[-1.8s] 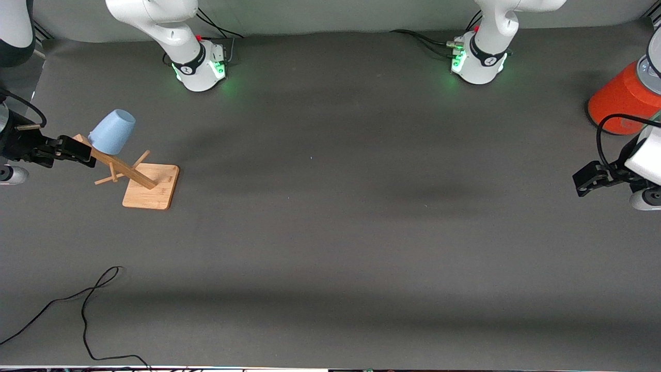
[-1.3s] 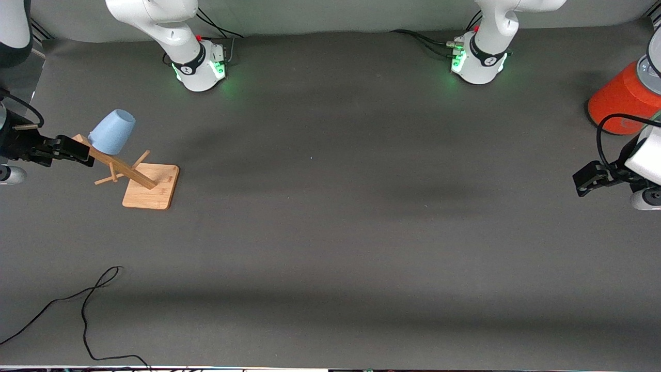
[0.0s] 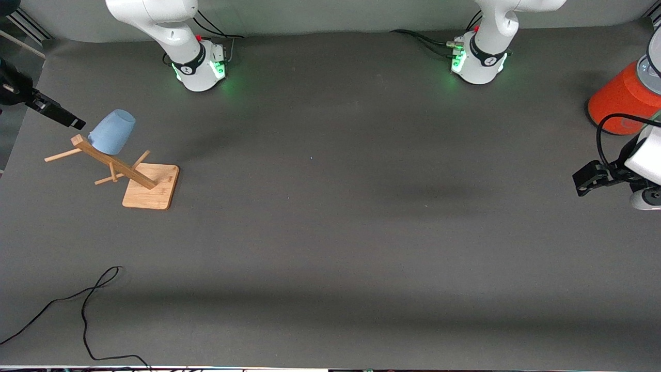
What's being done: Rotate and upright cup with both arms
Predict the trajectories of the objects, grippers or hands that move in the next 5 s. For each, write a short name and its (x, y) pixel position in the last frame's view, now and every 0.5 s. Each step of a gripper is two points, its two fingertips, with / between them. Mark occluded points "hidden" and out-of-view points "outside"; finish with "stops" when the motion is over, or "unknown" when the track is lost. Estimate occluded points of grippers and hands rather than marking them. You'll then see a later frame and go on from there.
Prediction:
light blue cup: (112, 131) (112, 132) (113, 132) (114, 132) (113, 128) (130, 103) (204, 95) (289, 112) (352, 145) (371, 159) (371, 165)
robot's right gripper: (57, 109)/(82, 126) (84, 120)/(105, 139) (101, 128)/(121, 147) (104, 129)/(121, 146) (105, 126)/(120, 142) (122, 97)/(136, 116) (190, 77)/(202, 100) (287, 100)/(294, 126) (350, 136)/(352, 160) (366, 151)/(367, 172) (366, 155)/(366, 175)

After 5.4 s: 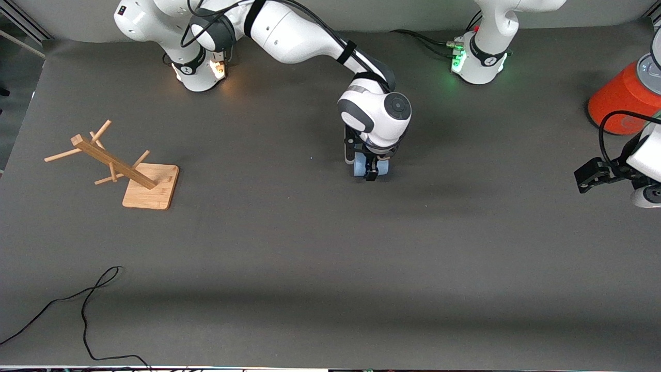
robot's left gripper: (582, 188)/(632, 186) (582, 188)/(632, 186) (581, 188)/(632, 186) (559, 187)/(609, 186) (445, 184)/(488, 186) (354, 183)/(386, 180) (350, 187)/(376, 188) (341, 173)/(363, 178) (355, 169)/(371, 176) (369, 176)/(372, 178) (368, 174)/(370, 175)
robot's right gripper: (365, 153)/(366, 177) (371, 147)/(372, 172) (346, 111)/(354, 140) (243, 123)/(264, 155) (110, 141)/(140, 163) (58, 162)/(94, 170) (52, 165)/(89, 167) stops

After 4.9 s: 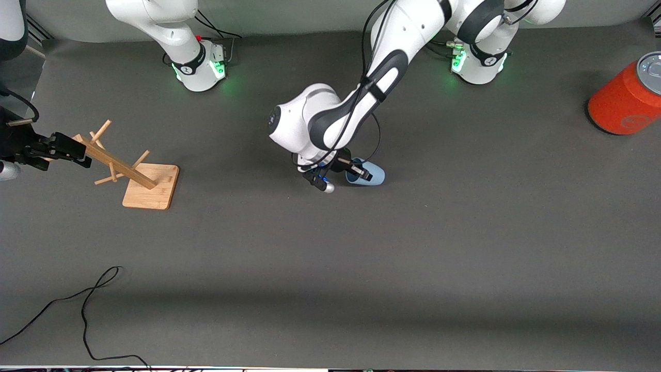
light blue cup: (366, 174) (370, 170) (374, 167) (378, 165) (362, 183) (357, 184) stops
robot's left gripper: (369, 176)/(370, 177) (368, 171)/(370, 171) (390, 163)/(393, 163) (389, 164)/(392, 164) (370, 186)/(372, 186) (365, 186)/(367, 186) (356, 188)/(375, 183) (392, 177)/(426, 166) (509, 194)/(546, 181) (578, 190)/(618, 179) (570, 153)/(614, 145)

